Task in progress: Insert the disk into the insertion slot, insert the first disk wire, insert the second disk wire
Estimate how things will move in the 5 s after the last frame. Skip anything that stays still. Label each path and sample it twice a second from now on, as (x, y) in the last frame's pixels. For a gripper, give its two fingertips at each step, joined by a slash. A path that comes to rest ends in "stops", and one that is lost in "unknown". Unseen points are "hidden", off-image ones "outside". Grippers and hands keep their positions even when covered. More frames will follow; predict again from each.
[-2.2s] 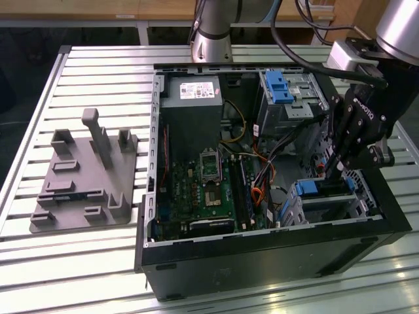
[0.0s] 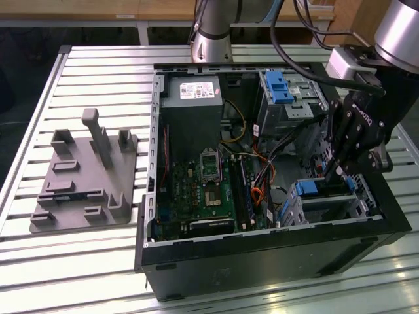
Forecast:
gripper: (332, 160)/(334, 162) (332, 161)/(334, 163) (332, 161)/(334, 163) (332, 162)/(334, 163) (332, 163)/(334, 165) (331, 164)/(333, 166) (331, 158)/(337, 165) (336, 149)/(342, 156) (339, 142)/(346, 149) stops

